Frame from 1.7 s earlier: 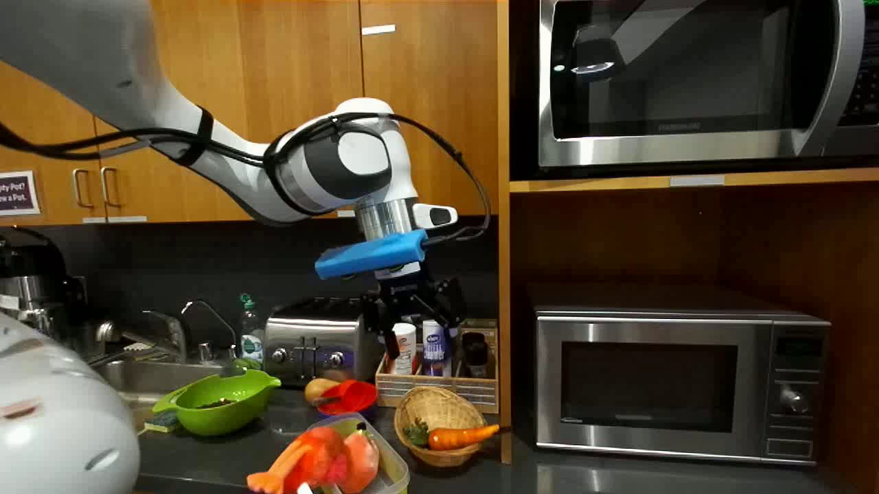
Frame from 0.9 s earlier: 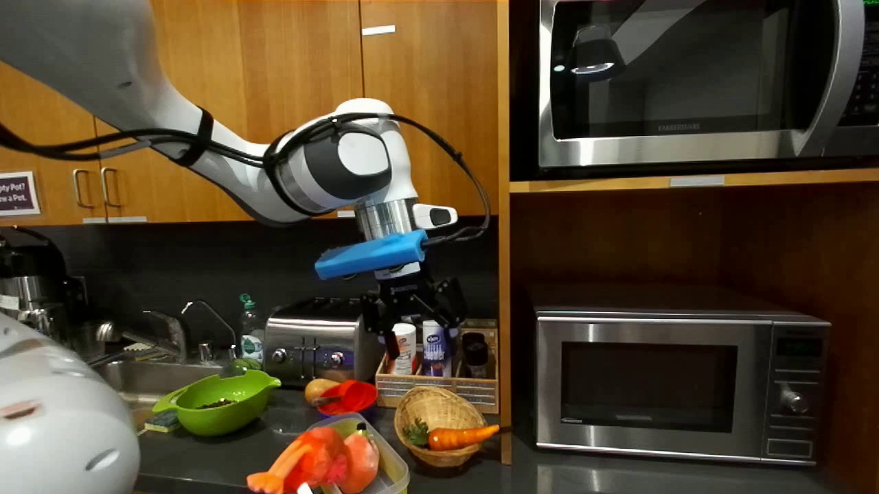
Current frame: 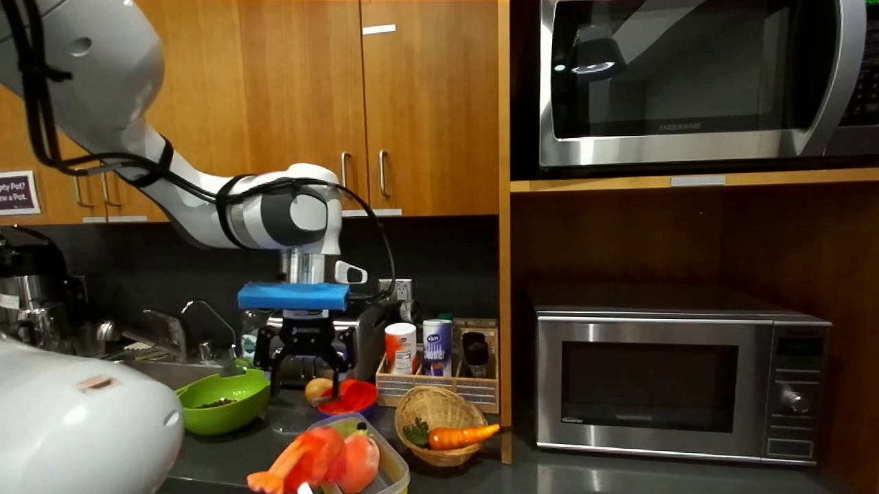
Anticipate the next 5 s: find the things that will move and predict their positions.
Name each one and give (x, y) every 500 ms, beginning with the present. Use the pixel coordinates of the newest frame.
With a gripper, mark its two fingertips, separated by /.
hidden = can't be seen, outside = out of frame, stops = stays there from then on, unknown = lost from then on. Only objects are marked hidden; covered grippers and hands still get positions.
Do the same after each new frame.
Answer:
gripper: (335, 397)/(279, 396) (354, 412)/(298, 406) (371, 430)/(313, 417) (388, 447)/(331, 433) (415, 448)/(358, 440) (422, 460)/(365, 454) (445, 449)/(389, 451) (445, 453)/(389, 456) (415, 486)/(356, 479) (390, 476)/(332, 465) (401, 468)/(347, 461)

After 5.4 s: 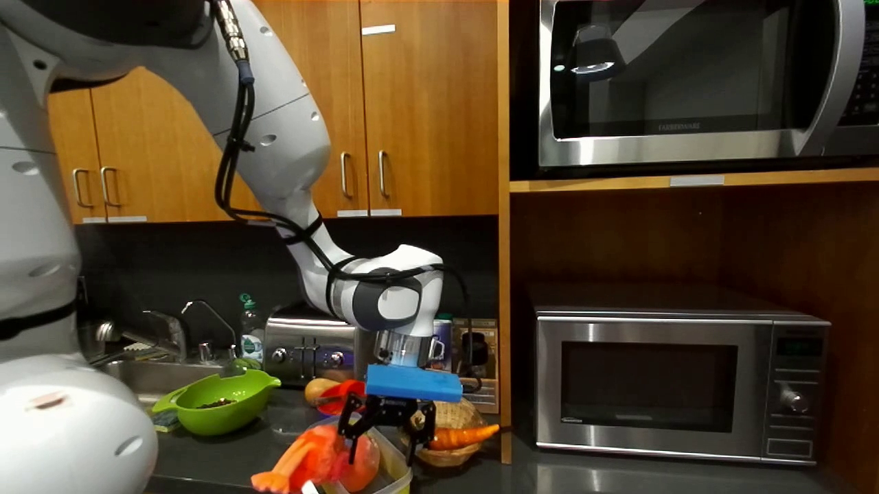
yellow plastic container: (357, 464) (360, 464) (362, 464) (364, 464) (364, 464) (364, 464) (364, 464) (364, 464) (359, 465) (342, 472) (325, 478)
gripper: (407, 464)/(355, 462) (413, 460)/(361, 460) (418, 456)/(366, 460) (412, 441)/(360, 450) (422, 436)/(368, 443) (403, 458)/(348, 454) (420, 463)/(366, 460) (430, 481)/(377, 478) outside outside outside

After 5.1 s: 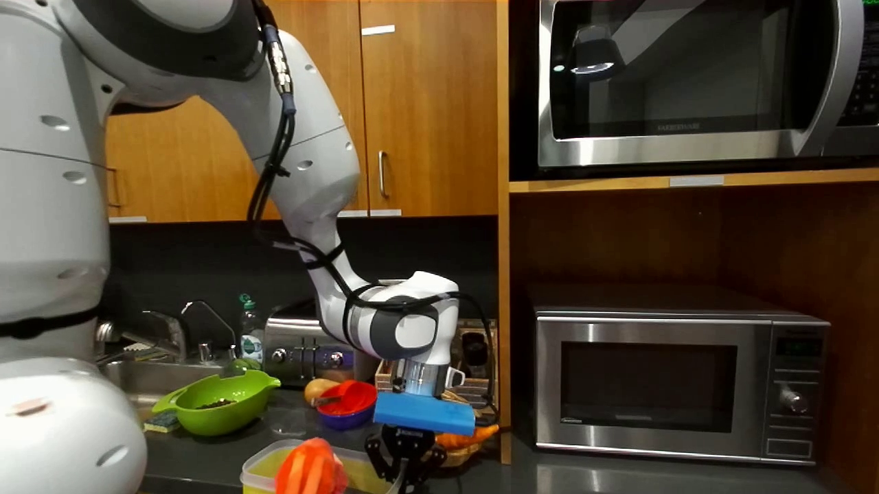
pink flamingo plush toy: (312, 473) (306, 434) (301, 395) (303, 352) (336, 306) (364, 309) (366, 333) (367, 355) (369, 371) (377, 384) (378, 396)
yellow plastic container: (323, 479) (326, 440) (329, 401) (337, 358) (368, 312) (395, 316) (398, 343) (401, 367) (402, 381) (409, 394) (410, 403)
gripper: outside (395, 489)/(390, 489) (399, 419)/(394, 419) (397, 356)/(393, 356) (427, 296)/(424, 297) (450, 314)/(447, 314) (456, 346)/(452, 346) (455, 372)/(452, 371) (457, 382)/(453, 382) (464, 396)/(461, 396) (467, 404)/(463, 405)

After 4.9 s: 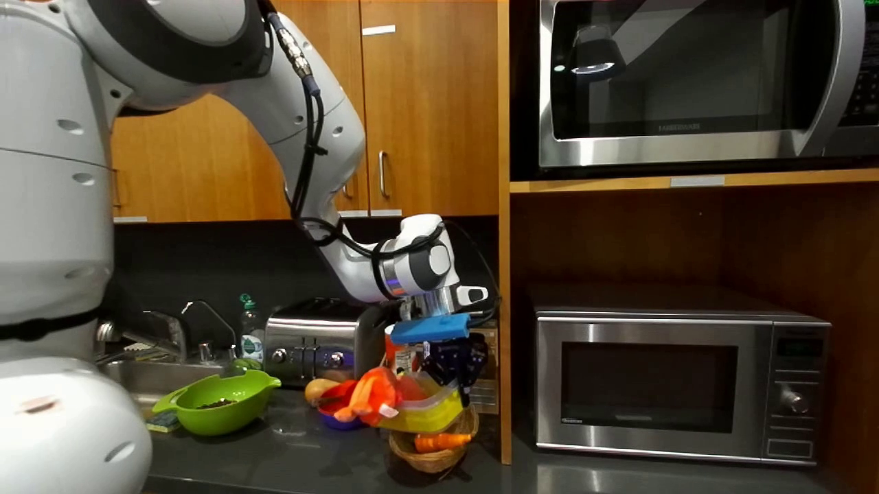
pink flamingo plush toy: (379, 395) (372, 402) (358, 420) (346, 434) (349, 426) (341, 430) (339, 453) hidden hidden hidden hidden
yellow plastic container: (411, 403) (407, 405) (400, 415) (396, 422) (402, 415) (400, 417) (393, 425) (390, 445) (391, 453) stops
wicker basket: (434, 434) (432, 432) (439, 425) (455, 419) (455, 419) (456, 419) (455, 419) stops
orange toy carrot: (435, 440) (438, 438) (451, 434) (467, 432) (468, 430) (467, 429) (466, 429) (460, 444) (453, 458) stops
gripper: (466, 404)/(463, 404) (474, 403)/(456, 404) (484, 394)/(444, 396) (478, 393)/(449, 395) (464, 397)/(459, 397) (462, 400)/(458, 400) (451, 411)/(447, 411) (456, 413)/(434, 412) (465, 407)/(422, 405) stops

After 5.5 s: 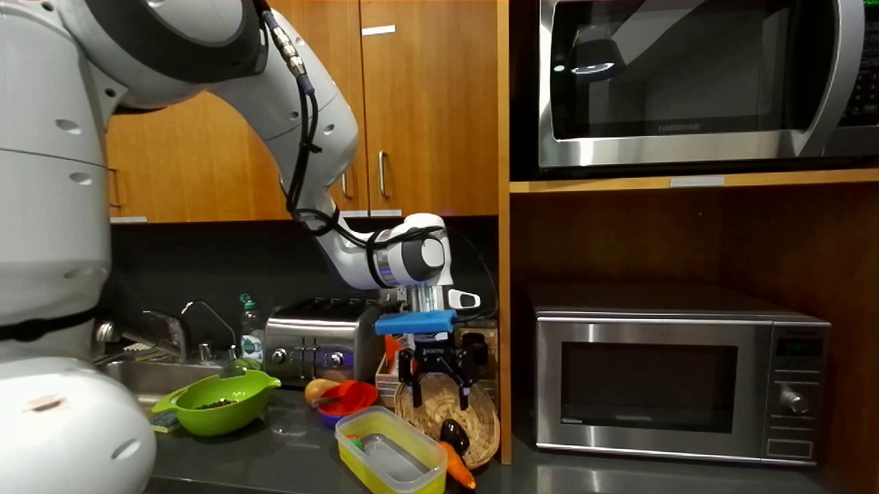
gripper: (463, 408)/(420, 406) (463, 408)/(420, 406) (463, 408)/(420, 406) (463, 408)/(420, 406) (454, 404)/(411, 407) (374, 411)/(329, 426) (345, 405)/(301, 428) (323, 386)/(283, 411) (281, 386)/(246, 412) (241, 365)/(211, 392) (243, 356)/(214, 384)

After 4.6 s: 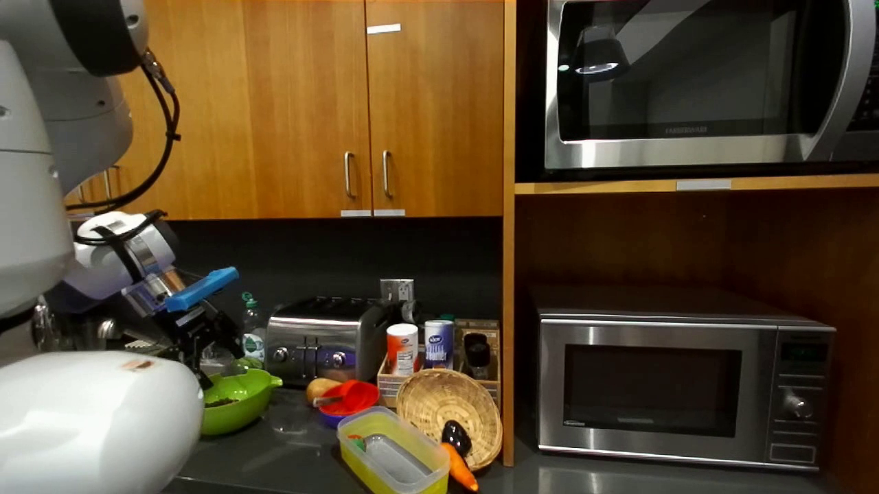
gripper: (241, 357)/(212, 385) (241, 362)/(211, 390) (197, 382)/(177, 408) (161, 369)/(155, 391) (151, 362)/(152, 382) (147, 356)/(158, 370) (136, 342)/(157, 348) (154, 322)/(175, 325) (155, 319)/(177, 321) (153, 308)/(175, 309) (154, 309)/(176, 310)

